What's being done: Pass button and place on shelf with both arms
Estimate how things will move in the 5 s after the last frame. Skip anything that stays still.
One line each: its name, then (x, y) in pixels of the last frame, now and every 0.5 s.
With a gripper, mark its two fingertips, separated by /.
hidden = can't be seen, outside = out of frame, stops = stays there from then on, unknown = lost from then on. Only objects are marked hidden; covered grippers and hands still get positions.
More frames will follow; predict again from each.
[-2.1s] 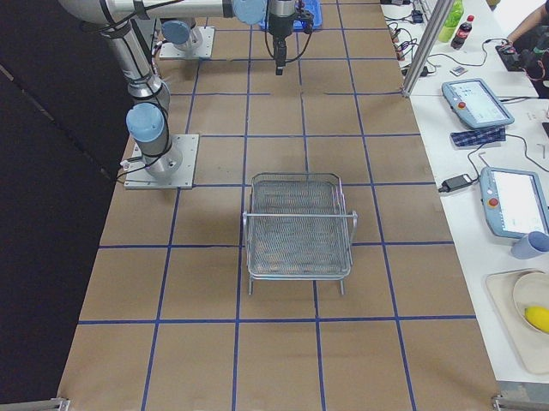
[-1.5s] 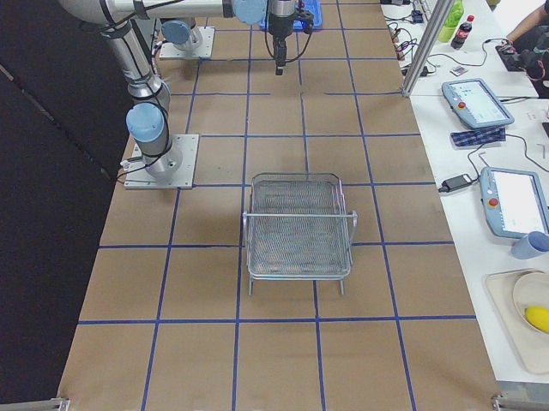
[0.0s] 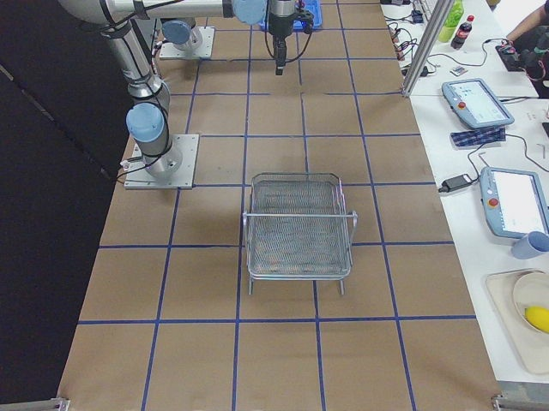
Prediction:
robot's left gripper: outside outside outside outside outside outside outside outside/(306, 1) (291, 3)/(306, 5) (290, 7)/(305, 9) (296, 9)/(302, 10)

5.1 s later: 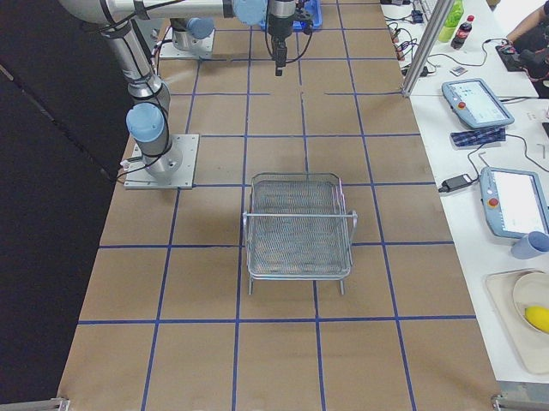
robot's left gripper: (297, 8)/(302, 8) outside outside (299, 9)/(306, 10) (289, 25)/(297, 25) (285, 32)/(293, 33) (283, 40)/(291, 41) (282, 46)/(289, 47) stops
robot's right gripper: (275, 61)/(278, 75) (275, 61)/(278, 75) (275, 60)/(278, 75) (278, 59)/(280, 74) (286, 81)/(287, 99) (285, 100)/(287, 124) (291, 75)/(292, 101) (296, 53)/(295, 80) (293, 47)/(287, 71) (286, 38)/(280, 63) (285, 39)/(280, 59)

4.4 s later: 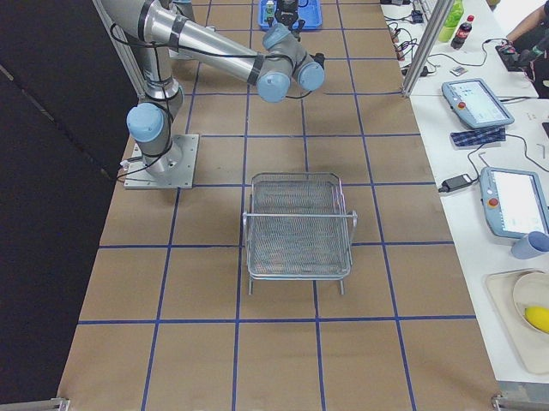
black push button with red cap: hidden hidden hidden hidden hidden hidden (304, 138) (295, 149) (283, 167) (272, 182) (272, 182)
robot's left gripper: (279, 49)/(287, 49) (279, 48)/(287, 49) (279, 48)/(287, 48) (278, 44)/(291, 45) (283, 33)/(301, 33) (297, 9)/(313, 10) outside outside outside stops
robot's right gripper: (287, 39)/(281, 64) (285, 38)/(280, 60) (284, 43)/(281, 54) (284, 43)/(282, 52) (286, 42)/(284, 51) (296, 64)/(295, 74) (302, 113)/(302, 121) (299, 160)/(298, 168) (295, 175)/(294, 190) (297, 168)/(296, 192) (303, 147)/(306, 169)

